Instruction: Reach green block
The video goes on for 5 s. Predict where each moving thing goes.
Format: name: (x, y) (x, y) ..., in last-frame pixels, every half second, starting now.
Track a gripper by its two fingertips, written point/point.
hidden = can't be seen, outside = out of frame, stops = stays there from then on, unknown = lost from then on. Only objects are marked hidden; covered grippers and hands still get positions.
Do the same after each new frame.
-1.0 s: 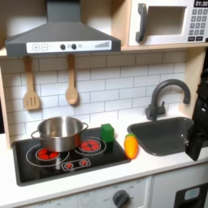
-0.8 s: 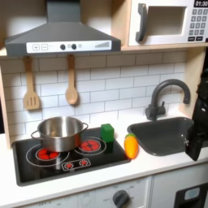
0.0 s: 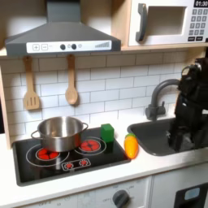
gripper: (175, 148)/(193, 142) (158, 138)/(175, 134) (142, 130)/(159, 127) (129, 124)/(145, 121) (117, 120)/(133, 117) (109, 118)/(125, 116) (106, 121)/(121, 119) (103, 125)/(118, 122) (101, 127)/(116, 125) (100, 129)/(115, 126) (100, 135)/(114, 132)

